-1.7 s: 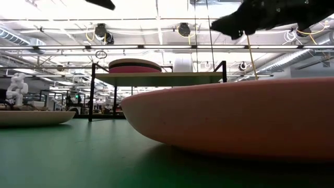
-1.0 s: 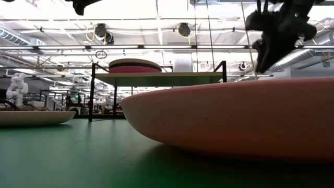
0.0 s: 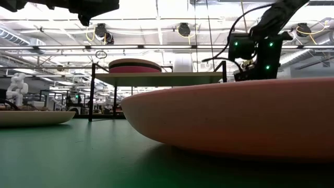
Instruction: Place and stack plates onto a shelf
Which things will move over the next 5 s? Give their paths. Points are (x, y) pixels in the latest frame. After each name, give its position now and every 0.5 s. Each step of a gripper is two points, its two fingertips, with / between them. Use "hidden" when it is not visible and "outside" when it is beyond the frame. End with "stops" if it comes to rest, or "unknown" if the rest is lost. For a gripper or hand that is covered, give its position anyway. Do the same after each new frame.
black plate: hidden hidden (253, 84) (219, 56) (168, 38) (143, 45) (136, 55) (135, 62) stops
robot's left gripper: (120, 5)/outside (120, 6)/(119, 0) (120, 6)/(119, 0) (114, 2)/outside (110, 6)/(111, 3) outside outside (109, 0)/outside outside (124, 11)/(125, 9) (93, 52)/(92, 50)
robot's right gripper: (261, 106)/(260, 103) (263, 113)/(263, 110) (265, 97)/(265, 97) (219, 36)/(219, 36) (166, 35)/(166, 35) (144, 54)/(144, 54) (143, 55)/(143, 54) (145, 54)/(146, 50) (198, 17)/(194, 19) (267, 46)/(258, 50) (263, 45)/(253, 50)

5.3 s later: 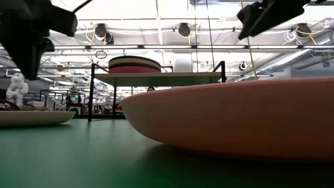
beige plate: (29, 119) (29, 119) (29, 119) (30, 118) (50, 97) (124, 22) (172, 17) (181, 45) (191, 52) (191, 58) (189, 66)
robot's left gripper: (34, 79)/(30, 78) (15, 97)/(9, 96) (10, 117)/(5, 119) (10, 124)/(6, 127) (23, 105)/(22, 105) outside (163, 17)/(163, 18) (167, 56)/(166, 56) (175, 43)/(175, 43) (176, 63)/(176, 63) (175, 63)/(174, 64)
robot's right gripper: (250, 34)/(240, 38) (235, 19)/(226, 22) (235, 19)/(225, 21) (235, 19)/(225, 21) (232, 5)/(223, 9) outside outside outside outside outside outside

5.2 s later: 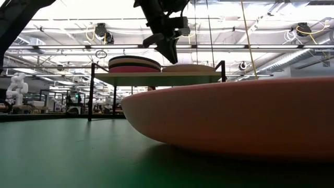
pale green plate: hidden hidden hidden hidden hidden hidden hidden (231, 39) (208, 34) (190, 49) (188, 67)
robot's left gripper: (176, 63)/(174, 64) (171, 47)/(170, 48) outside outside outside outside outside outside outside stops
robot's right gripper: outside outside outside (280, 57)/(271, 61) (301, 98)/(294, 104) (299, 114)/(293, 115) (292, 115)/(291, 115) (265, 57)/(265, 57) outside (191, 50)/(191, 50) (188, 54)/(188, 53)

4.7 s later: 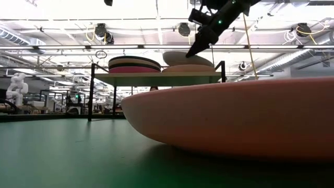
pale green plate: (188, 60) (188, 67) stops
salmon pink plate: (254, 119) (254, 119) (254, 119) (254, 119) (254, 119) (254, 119) (256, 119) (226, 63) (187, 33) (181, 46) (188, 56)
robot's left gripper: outside outside outside outside outside (169, 25)/(134, 29) (171, 97)/(137, 115) (185, 87)/(184, 88) (167, 27)/(167, 27) (167, 49)/(167, 49) (174, 56)/(174, 56)
robot's right gripper: (189, 54)/(189, 54) (190, 53)/(190, 53) (202, 28)/(201, 29) outside/(220, 3) outside outside outside outside outside outside outside

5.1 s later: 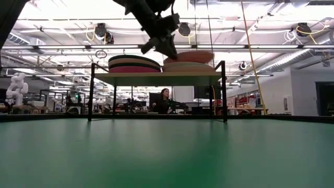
salmon pink plate: (189, 58) (188, 63) (188, 64) stops
pale grey-blue plate: hidden hidden hidden hidden hidden hidden hidden (229, 16) (189, 31) (184, 54) (185, 57)
robot's left gripper: (176, 58)/(175, 59) (173, 51)/(172, 53) (168, 20)/(167, 22) outside outside outside outside outside outside outside outside
robot's right gripper: outside outside outside (307, 55)/(299, 60) outside outside outside (218, 27)/(218, 27) (205, 31)/(205, 31) (199, 54)/(199, 54) (200, 52)/(202, 54)

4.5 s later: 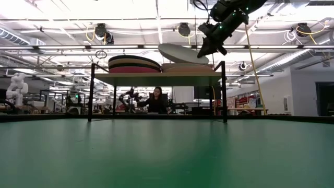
pale grey-blue plate: (184, 54) (185, 57) (186, 60) (188, 62) stops
robot's left gripper: outside outside outside (90, 0)/outside (76, 2)/(76, 1) (76, 16)/(76, 15) (76, 13)/(76, 13) stops
robot's right gripper: (199, 54)/(199, 54) (200, 52)/(202, 54) (211, 5)/(212, 9) (234, 4)/(234, 8) (252, 8)/(250, 13) (267, 13)/(265, 17) (258, 23)/(257, 29) (252, 57)/(251, 61) stops

